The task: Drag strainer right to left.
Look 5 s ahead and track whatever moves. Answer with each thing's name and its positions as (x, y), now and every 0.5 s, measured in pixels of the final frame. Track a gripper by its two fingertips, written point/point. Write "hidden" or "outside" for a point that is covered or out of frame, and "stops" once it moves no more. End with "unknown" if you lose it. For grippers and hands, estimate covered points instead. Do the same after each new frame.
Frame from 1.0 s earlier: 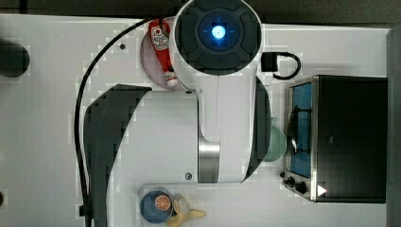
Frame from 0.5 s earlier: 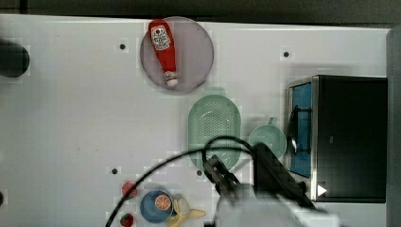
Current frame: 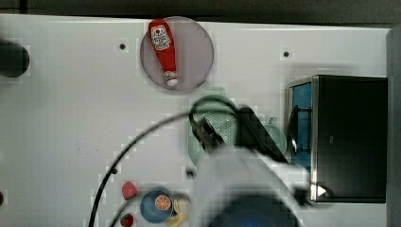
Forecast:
green oval strainer: (214, 132) (214, 132) (214, 132) (214, 132) (214, 131) (204, 127) (177, 131) (141, 128) (126, 129) (111, 130) (95, 132)
gripper: (237, 176)/(209, 136) (215, 165)/(203, 137) (204, 147)/(199, 120) (201, 149)/(197, 124) (199, 149)/(198, 125) (187, 145)/(186, 120) (159, 148)/(159, 123) (129, 146)/(128, 121) (113, 151)/(113, 126) (99, 145)/(100, 119) (75, 149)/(75, 123)

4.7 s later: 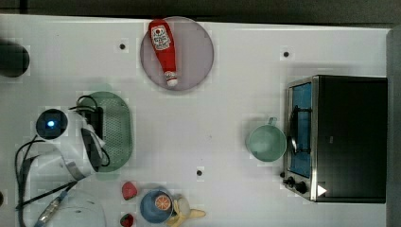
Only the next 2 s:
green oval strainer: (105, 131) (87, 133) (74, 135) (74, 135) hidden
gripper: (91, 147)/(91, 122) (71, 151)/(71, 126) (65, 154)/(64, 129) (83, 140)/(74, 113) (166, 103)/(141, 65)

